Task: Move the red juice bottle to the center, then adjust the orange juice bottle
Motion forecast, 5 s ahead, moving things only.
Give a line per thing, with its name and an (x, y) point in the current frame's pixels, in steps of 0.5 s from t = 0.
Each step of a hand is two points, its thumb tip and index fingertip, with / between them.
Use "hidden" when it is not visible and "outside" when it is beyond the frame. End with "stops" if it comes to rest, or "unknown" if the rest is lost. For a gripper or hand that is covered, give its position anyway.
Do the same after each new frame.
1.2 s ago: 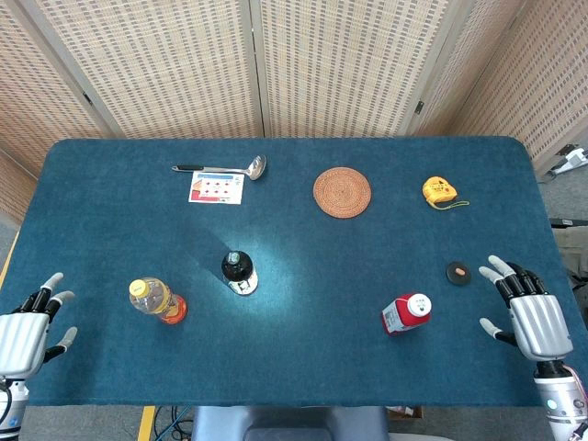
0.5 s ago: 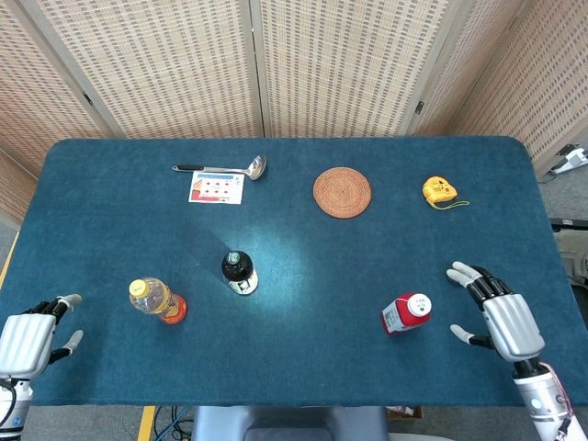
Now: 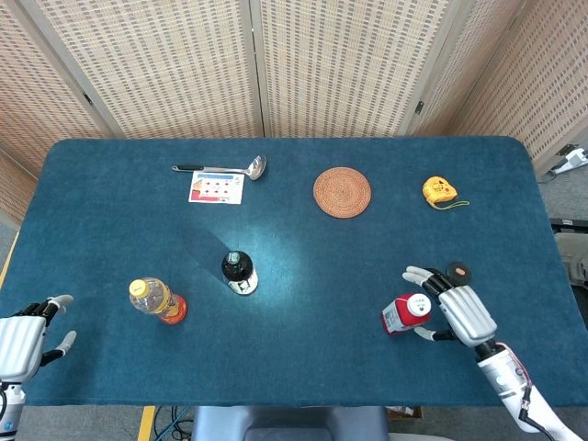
red juice bottle with white cap: (405, 313) (403, 313) (399, 310) (381, 290) (359, 270) (334, 264) (322, 264) (319, 266) stops
right robot hand: (415, 329)/(403, 275) (402, 333)/(393, 292) (395, 329)/(386, 293) (377, 309)/(368, 273) (354, 289)/(347, 252) (331, 282)/(322, 246) (318, 281)/(309, 246) (315, 283)/(306, 248) (317, 284)/(305, 241) (334, 285)/(318, 231) (382, 292)/(368, 230)

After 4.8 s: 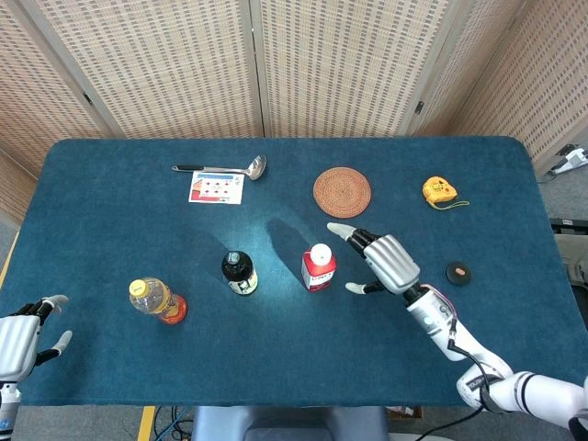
orange juice bottle with yellow cap: (157, 300) (157, 300) (157, 300) (157, 300) (160, 298) (158, 300) (159, 296) (164, 282) stops
left robot hand: (70, 333)/(67, 299) (84, 331)/(82, 295) (122, 333)/(113, 275) (149, 325)/(138, 263) (162, 318)/(154, 265) (168, 313)/(162, 274) (171, 306)/(163, 270) (177, 293)/(169, 258) (176, 293)/(168, 255) (170, 294)/(152, 235) (144, 310)/(129, 249)
right robot hand: (346, 286)/(328, 225) (435, 300)/(428, 238) (465, 332)/(464, 267) (469, 332)/(469, 270) (469, 332)/(469, 270) (469, 331)/(469, 270) (469, 331)/(469, 269) (469, 331)/(469, 269) (469, 330)/(469, 269) (468, 331)/(467, 269) (477, 326)/(479, 267)

